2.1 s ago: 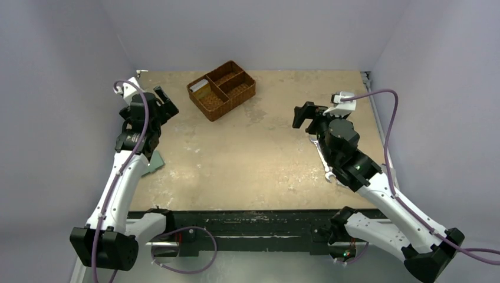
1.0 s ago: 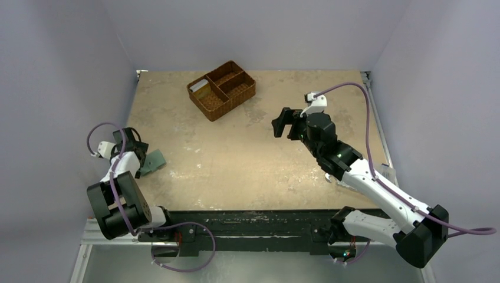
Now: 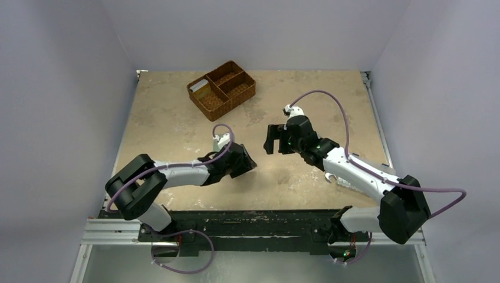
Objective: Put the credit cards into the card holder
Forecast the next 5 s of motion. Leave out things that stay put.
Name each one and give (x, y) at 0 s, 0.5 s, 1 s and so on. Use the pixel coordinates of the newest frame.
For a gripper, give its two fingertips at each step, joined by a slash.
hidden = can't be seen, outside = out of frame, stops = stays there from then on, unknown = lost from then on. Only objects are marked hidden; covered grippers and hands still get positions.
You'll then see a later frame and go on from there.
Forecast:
green card holder: hidden (223, 146) (223, 146) (246, 157) (248, 158) (249, 158) (251, 158) (254, 158) stops
robot's left gripper: (245, 168)/(255, 163) (213, 136)/(233, 130) (209, 144)/(221, 140) (235, 156)/(239, 155) (238, 157)/(240, 156) (238, 157)/(242, 155) (237, 157)/(241, 156) (248, 153)/(250, 153) (249, 157)/(249, 157) stops
robot's right gripper: (266, 145)/(286, 143) (261, 155)/(275, 155) (245, 155)/(256, 155) (245, 150)/(256, 149) (245, 155)/(255, 152) (252, 154)/(254, 153) (255, 154)/(255, 154) (256, 153)/(256, 153) (257, 153)/(263, 152) (254, 156)/(263, 153) (269, 152)/(269, 152)

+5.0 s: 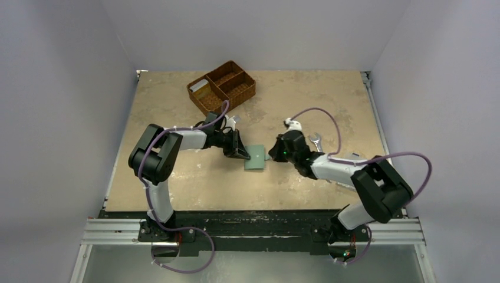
green card holder: (255, 157) (253, 157) (250, 155) (254, 154) (263, 154) (263, 154) (263, 154) (264, 154) (266, 154) (268, 154) (270, 155)
robot's left gripper: (249, 158)/(249, 158) (244, 156)/(252, 155) (231, 149)/(244, 149) (234, 151)/(245, 149) (237, 158)/(244, 156) (239, 159)/(244, 157) (239, 159)/(244, 158) (239, 159)/(244, 157) (240, 160)/(246, 158) (259, 156)/(261, 155) (258, 155)/(261, 155)
robot's right gripper: (269, 152)/(269, 152) (269, 153)/(269, 153) (257, 140)/(257, 140) (268, 143)/(268, 143) (290, 153)/(292, 154) (258, 135)/(275, 133) (245, 154)/(265, 149) (253, 156)/(263, 154) (267, 154)/(270, 154) (274, 149)/(287, 150) (270, 145)/(285, 143)

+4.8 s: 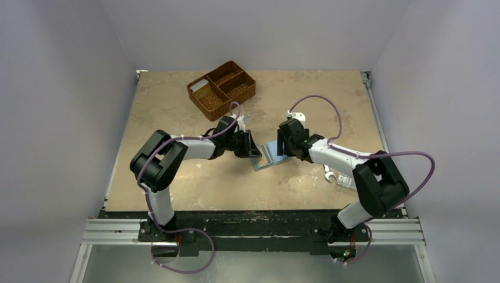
robot's left gripper: (258, 155)/(261, 155) (258, 155)/(261, 155) (259, 155)/(261, 154) (253, 150)/(261, 150) (194, 86)/(215, 90) (193, 88)/(208, 97) (194, 89)/(206, 99) (194, 89)/(204, 98) (193, 89)/(202, 97) (193, 87)/(200, 93) (193, 86)/(200, 93)
robot's right gripper: (282, 150)/(298, 149) (268, 143)/(275, 142) (286, 152)/(292, 153) (270, 145)/(277, 145) (268, 150)/(274, 149) (264, 157)/(269, 156) stops

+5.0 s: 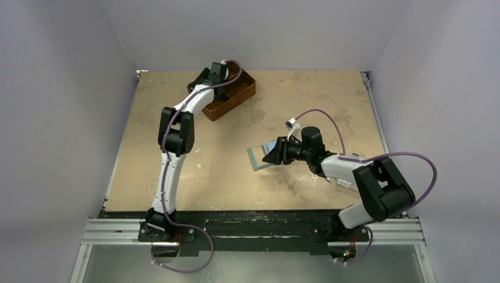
orange credit card: hidden hidden hidden hidden hidden hidden hidden hidden (227, 66) (253, 93) (265, 110)
robot's left gripper: (192, 86)/(200, 93) (194, 86)/(202, 93) (196, 88)/(202, 93) (197, 87)/(201, 91) (197, 87)/(200, 90) (197, 87)/(200, 90) (197, 83)/(199, 85) (199, 86)/(200, 86) (213, 68)/(214, 68) (255, 104)/(255, 104) (263, 116)/(262, 116)
robot's right gripper: (263, 159)/(268, 158) (263, 159)/(268, 158) (263, 159)/(268, 158) (263, 160)/(268, 159) (263, 160)/(268, 159) (263, 161)/(268, 160) (263, 161)/(268, 160) (263, 161)/(268, 160) (264, 156)/(269, 155) (268, 123)/(274, 121) (275, 115)/(275, 115)

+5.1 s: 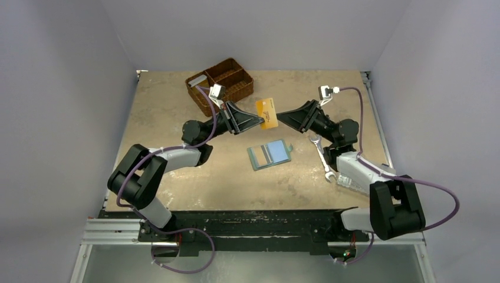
orange credit card: (266, 113) (266, 113) (276, 116) (282, 130) (278, 154) (277, 155) (276, 156) (274, 155) (271, 154) (269, 152) (267, 148)
robot's left gripper: (263, 118)/(263, 118) (264, 118)/(263, 118) (269, 124)/(269, 123) (258, 144)/(260, 143) (260, 153)/(260, 153) stops
robot's right gripper: (276, 115)/(275, 115) (280, 118)/(278, 116) (278, 115)/(278, 115) (286, 144)/(286, 144) (280, 155)/(280, 155) (279, 156)/(279, 156) (279, 157)/(279, 157) (277, 157)/(277, 157) (273, 154)/(273, 154) (272, 151)/(272, 151) (269, 147)/(269, 147)

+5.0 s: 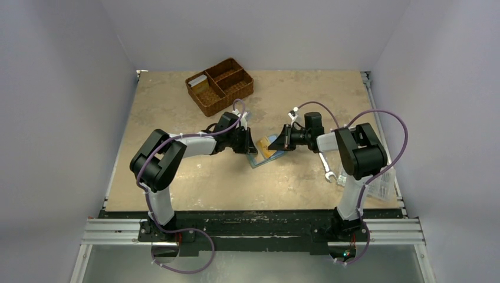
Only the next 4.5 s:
robot's right gripper: (269, 147)/(269, 147) (271, 153)/(272, 153) (270, 152)/(270, 153) (268, 151)/(273, 152) (263, 152)/(272, 151) (261, 153)/(275, 150) (259, 148)/(274, 144) (258, 146)/(272, 142) (256, 153)/(267, 149) (259, 143)/(272, 143)

